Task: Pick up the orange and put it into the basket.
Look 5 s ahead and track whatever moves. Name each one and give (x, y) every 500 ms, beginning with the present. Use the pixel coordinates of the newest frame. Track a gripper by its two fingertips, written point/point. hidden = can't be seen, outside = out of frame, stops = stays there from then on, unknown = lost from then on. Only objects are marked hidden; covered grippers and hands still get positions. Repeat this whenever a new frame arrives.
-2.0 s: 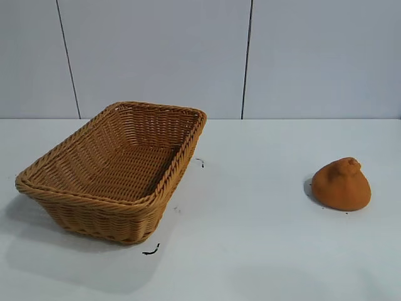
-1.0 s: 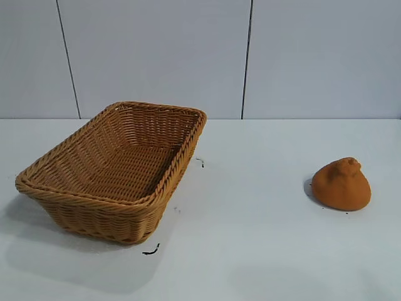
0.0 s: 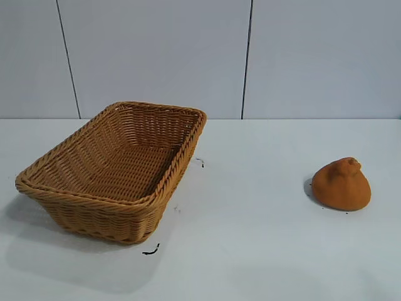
left gripper: outside outside outside (39, 14)/(0, 66) (61, 51)/(0, 110) (87, 117)/(9, 178) (100, 153)/(34, 214) (101, 177)/(42, 238) (102, 196)/(49, 256) (106, 202)/(57, 256) (86, 211)/(78, 231)

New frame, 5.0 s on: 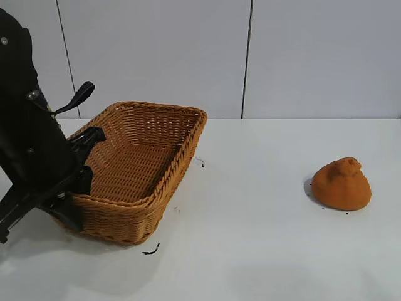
brown wicker basket: (115, 171) (130, 164) (151, 133) (170, 150) (165, 150) (150, 153) (153, 176) stops
left gripper: (84, 212)/(80, 229) (76, 188)/(73, 205) (76, 143)/(70, 160) (85, 149)/(68, 144) (83, 148)/(65, 141) (71, 152)/(53, 145) (77, 174)/(60, 166) (87, 177)/(56, 175) (103, 158)/(39, 169) (80, 111)/(26, 121) (22, 100)/(0, 109)

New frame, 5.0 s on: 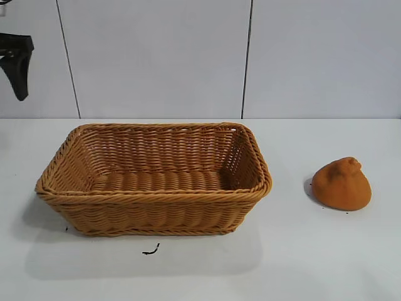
left gripper: (22, 100)/(0, 109) (1, 99)/(0, 108) outside outside outside outside outside outside outside outside outside
right gripper: outside outside outside outside outside outside outside outside (387, 82)/(400, 85) (343, 133)/(400, 136) (335, 169)/(379, 170)

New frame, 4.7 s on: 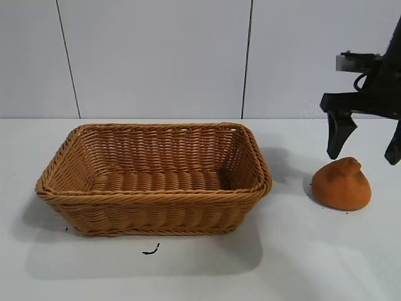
orange with knobby top: (341, 185) (341, 182) (344, 156) (338, 105) (285, 76) (199, 83) (178, 121) (173, 166) (171, 179) stops
right gripper: (332, 159)/(392, 164) (337, 177)/(369, 174) (343, 158)/(363, 151) (338, 107)/(358, 98) (284, 78)/(305, 66) (199, 88)/(218, 75) (167, 122)/(200, 110) (147, 161)/(200, 149) (161, 113)/(220, 106) (237, 78)/(295, 75) (289, 77)/(348, 76)

